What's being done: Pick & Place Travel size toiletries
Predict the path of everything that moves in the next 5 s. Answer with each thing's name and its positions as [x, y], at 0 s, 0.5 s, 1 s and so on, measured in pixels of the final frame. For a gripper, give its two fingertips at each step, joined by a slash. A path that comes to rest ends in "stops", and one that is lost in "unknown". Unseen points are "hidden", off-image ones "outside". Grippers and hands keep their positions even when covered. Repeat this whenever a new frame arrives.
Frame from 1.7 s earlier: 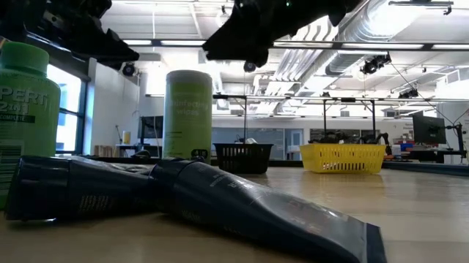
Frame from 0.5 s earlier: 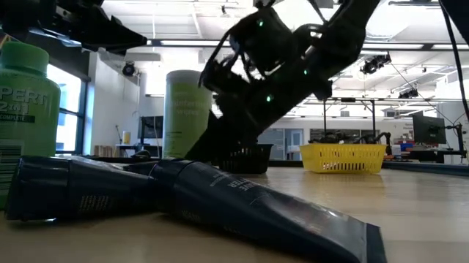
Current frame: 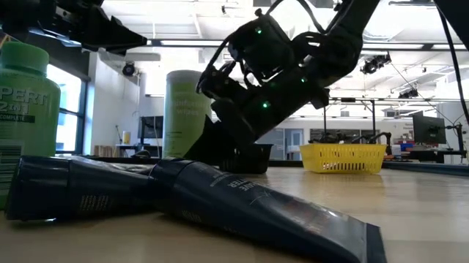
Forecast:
dark comb: hidden hidden hidden hidden [163, 164] [182, 129] [251, 71] [309, 60] [332, 130] [340, 166] [340, 167]
robot's right gripper: [179, 166]/[188, 165] [184, 173]/[192, 172] [184, 172]/[193, 172] [185, 172]/[191, 172] [185, 171]/[189, 172] [193, 126]/[197, 130] [257, 47]/[259, 53] [324, 52]/[329, 56] [352, 112]/[355, 111] [331, 109]/[332, 109] [289, 73]/[289, 73]

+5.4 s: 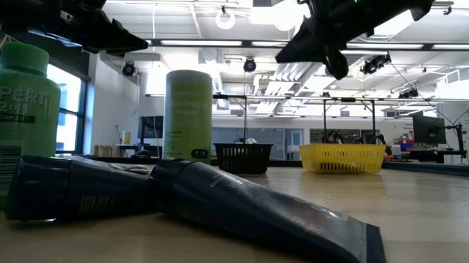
robot's left gripper: [145, 43]/[143, 42] [146, 43]/[143, 42] [145, 44]/[143, 42] [143, 50]/[140, 48] [139, 63]/[136, 60] [124, 86]/[123, 82] [81, 109]/[80, 105] [27, 123]/[27, 122] [11, 136]/[10, 131] [25, 138]/[22, 123] [35, 146]/[39, 133]
robot's right gripper: [277, 60]/[277, 60] [256, 42]/[257, 42] [259, 37]/[259, 37] [280, 38]/[280, 38] [301, 60]/[301, 60] [301, 65]/[301, 65] [301, 66]/[301, 66] [301, 66]/[301, 67] [303, 71]/[303, 71] stops

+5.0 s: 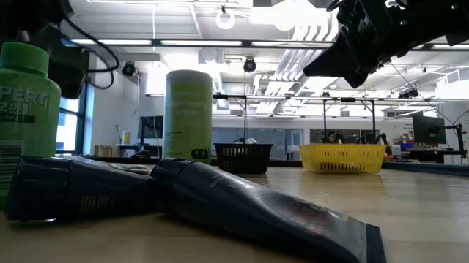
clear bag of cotton balls: hidden hidden [70, 165] [70, 164] [79, 155] [93, 141] [103, 126] [138, 79] [170, 67] [198, 53] [206, 52]
robot's left gripper: [35, 146]/[39, 133] [29, 168]/[35, 154] [32, 165]/[35, 153] [31, 161]/[32, 158] [33, 159]/[33, 159] [69, 139]/[69, 139] [97, 102]/[97, 102] [132, 54]/[132, 54] [145, 49]/[145, 49] [179, 49]/[179, 49] [185, 51]/[185, 51]
robot's right gripper: [304, 73]/[304, 73] [304, 73]/[304, 73] [304, 74]/[304, 74] [304, 74]/[304, 74] [304, 74]/[304, 74] [304, 74]/[304, 74] [304, 74]/[304, 74] [304, 73]/[304, 73] [298, 58]/[298, 58] [297, 53]/[297, 53] [287, 54]/[287, 55]

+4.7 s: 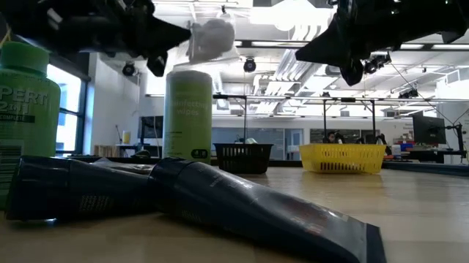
clear bag of cotton balls: [210, 41] [204, 59] [211, 40] [213, 38] [211, 40] [221, 46] [230, 49] [232, 52] [232, 54] [241, 54] [289, 49]
robot's left gripper: [186, 36]/[186, 36] [183, 53]/[183, 53] [190, 35]/[190, 35] [191, 34]/[191, 34] [191, 38]/[191, 38] [198, 38]/[198, 38] [209, 44]/[209, 44] [209, 46]/[209, 46] [209, 48]/[209, 48] [209, 52]/[206, 46] [205, 46]/[201, 40]
robot's right gripper: [295, 57]/[295, 57] [286, 54]/[286, 54] [282, 42]/[282, 44] [246, 37]/[251, 55] [224, 44]/[231, 65] [224, 49]/[232, 70] [228, 63]/[234, 76] [231, 71]/[233, 74] [232, 73]/[232, 73] [232, 72]/[232, 72] [262, 70]/[262, 70]

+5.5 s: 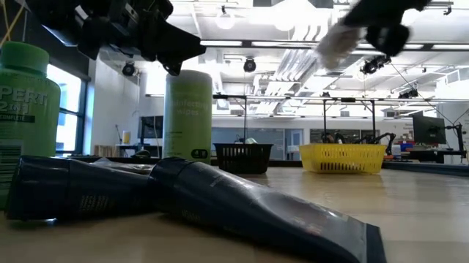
clear bag of cotton balls: [337, 44] [456, 57] hidden hidden hidden hidden hidden hidden hidden hidden hidden
robot's left gripper: [200, 49]/[196, 42] [201, 47]/[197, 40] [201, 51]/[198, 44] [201, 54]/[197, 48] [202, 56]/[199, 51] [203, 59]/[201, 55] [203, 59]/[201, 55] [203, 59]/[201, 55] [202, 63]/[199, 60] stops
robot's right gripper: [343, 25]/[343, 25] outside outside outside outside outside outside outside outside outside [364, 57]/[364, 57]

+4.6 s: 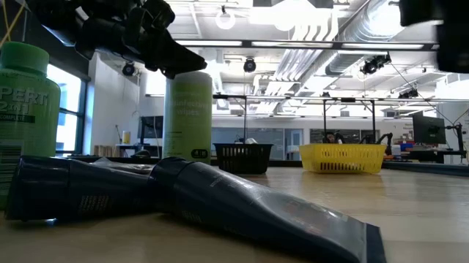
robot's left gripper: [201, 64]/[199, 60] [201, 63]/[199, 58] [199, 56]/[196, 50] [172, 62]/[170, 58] [133, 80]/[130, 80] [101, 133]/[98, 138] [93, 135]/[90, 140] [92, 150]/[87, 157] [106, 153]/[104, 160] [113, 154]/[110, 161] [110, 159]/[110, 159]
robot's right gripper: [442, 61]/[442, 61] [354, 50]/[354, 50] [330, 46]/[330, 46] [302, 41]/[302, 42] [291, 61]/[291, 61] stops

